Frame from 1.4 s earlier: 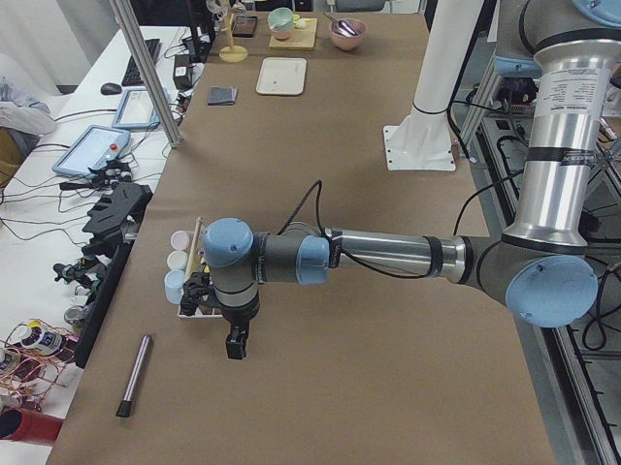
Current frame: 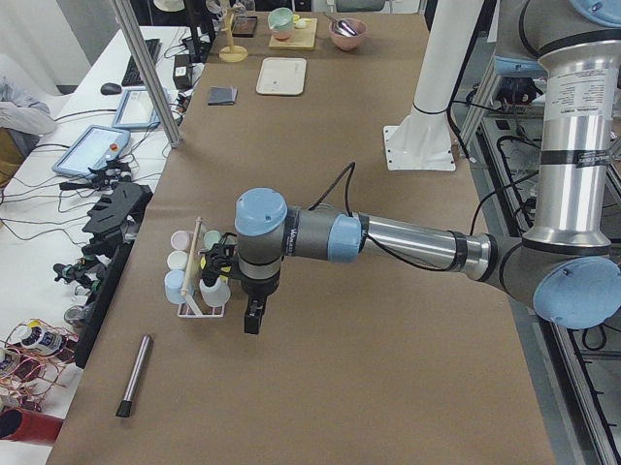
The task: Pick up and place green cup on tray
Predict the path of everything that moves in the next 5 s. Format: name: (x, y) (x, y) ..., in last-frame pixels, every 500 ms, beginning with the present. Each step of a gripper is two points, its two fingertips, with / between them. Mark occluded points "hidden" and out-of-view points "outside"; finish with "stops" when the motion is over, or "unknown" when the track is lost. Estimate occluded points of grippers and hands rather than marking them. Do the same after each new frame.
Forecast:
robot's left gripper: (254, 331)/(263, 296) (252, 323)/(262, 289) (251, 320)/(261, 286) (245, 290)/(264, 263) (223, 251)/(254, 244) (217, 209)/(245, 225) (230, 185)/(246, 208) (237, 202)/(249, 224) (236, 220)/(247, 244) (233, 217)/(242, 240) (232, 215)/(240, 238)
robot's right gripper: (305, 10)/(305, 2) (305, 11)/(305, 3) (303, 14)/(304, 6) (297, 21)/(300, 13) (294, 36)/(296, 27) (292, 50)/(293, 41) (289, 56)/(290, 47) (288, 59)/(288, 50) (288, 60)/(288, 52) (290, 63)/(290, 55) (291, 64)/(291, 58)

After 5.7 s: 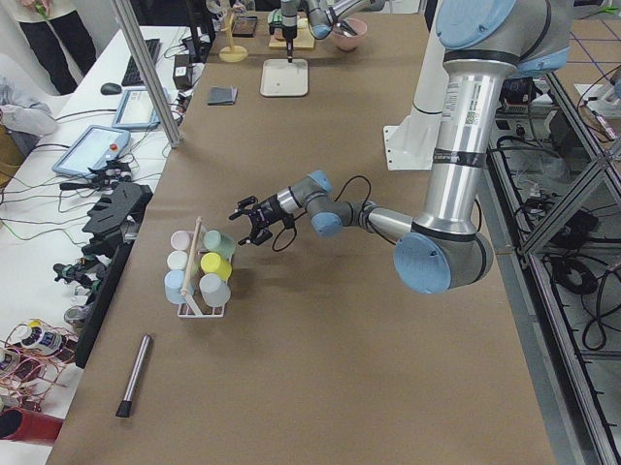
cream rectangular tray: (284, 78) (284, 77) (283, 77) (278, 66) (273, 67) (273, 97) (273, 126) (280, 134) (284, 139) (286, 142) (287, 145)
robot's left gripper: (230, 220)/(238, 243) (225, 223)/(234, 246) (216, 225)/(226, 248) (213, 229)/(223, 252) (212, 231)/(222, 254) (211, 230)/(221, 254) (211, 232)/(221, 255) (211, 235)/(220, 257) (212, 240)/(219, 260) (211, 235)/(217, 254) (210, 229)/(216, 249)
robot's right gripper: (292, 63)/(292, 62) (292, 63)/(292, 63) (289, 58)/(289, 58) (286, 47)/(286, 47) (277, 45)/(277, 45) (277, 79)/(277, 78) (284, 103)/(284, 103) (291, 112)/(291, 111) (292, 114)/(292, 113) stops

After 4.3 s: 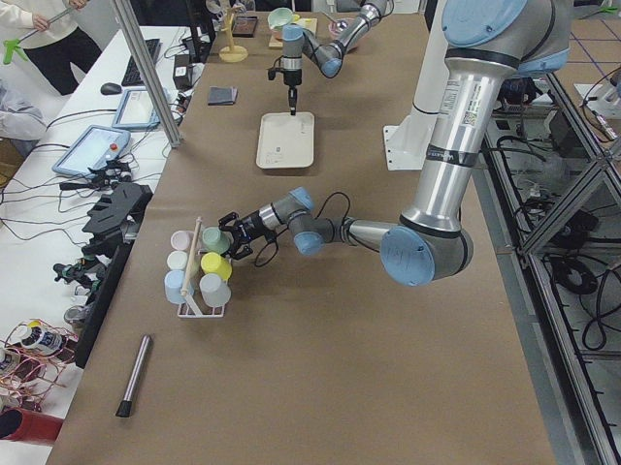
green cup: (217, 241) (216, 237) (215, 233) (215, 228) (214, 217) (212, 202) (210, 187) (228, 176) (246, 165) (263, 154) (280, 142)
robot's left gripper: (211, 237)/(218, 257) (210, 231)/(216, 251) (210, 228)/(215, 247) (211, 224)/(216, 244) (210, 218)/(215, 238) (205, 207)/(209, 228) (204, 182)/(208, 204) (206, 171)/(215, 193) (221, 164)/(236, 174) (253, 146)/(266, 146) (270, 136)/(281, 133)
robot's right gripper: (294, 116)/(294, 115) (295, 117)/(295, 117) (295, 118)/(296, 115) (284, 102)/(286, 97) (278, 69)/(277, 63) (292, 48)/(288, 40) (299, 23)/(293, 13) (312, 9)/outside (322, 5)/outside stops

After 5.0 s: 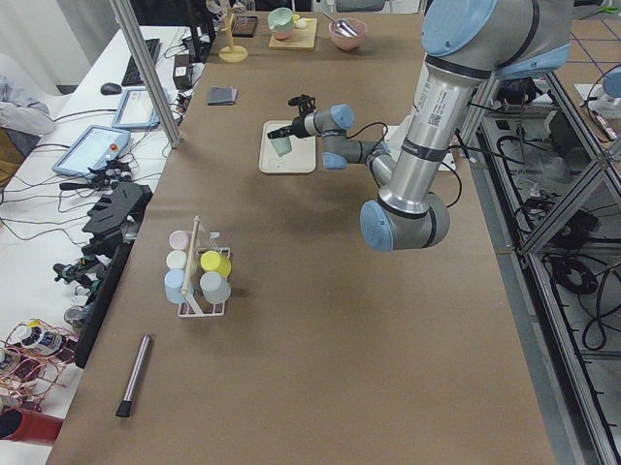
green cup: (280, 142) (282, 138) (284, 134) (286, 131) (287, 136) stops
robot's left gripper: (270, 136)/(281, 133) (277, 134)/(287, 128) (276, 123)/(283, 116) (274, 128)/(281, 121) (274, 135)/(281, 128) stops

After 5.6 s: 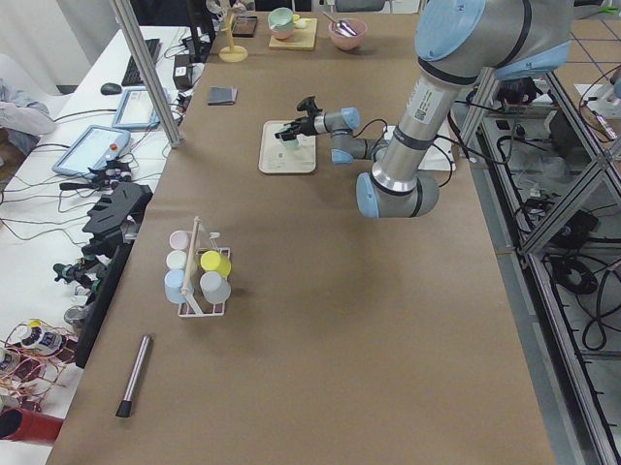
robot's left gripper: (276, 136)/(284, 128) (276, 136)/(285, 127) (276, 135)/(285, 127) (276, 131)/(286, 122) (272, 113)/(284, 105) (248, 121)/(263, 113) (211, 144)/(229, 133) (188, 182)/(205, 160) (193, 244)/(207, 214) (237, 316)/(246, 281) (267, 346)/(272, 310)

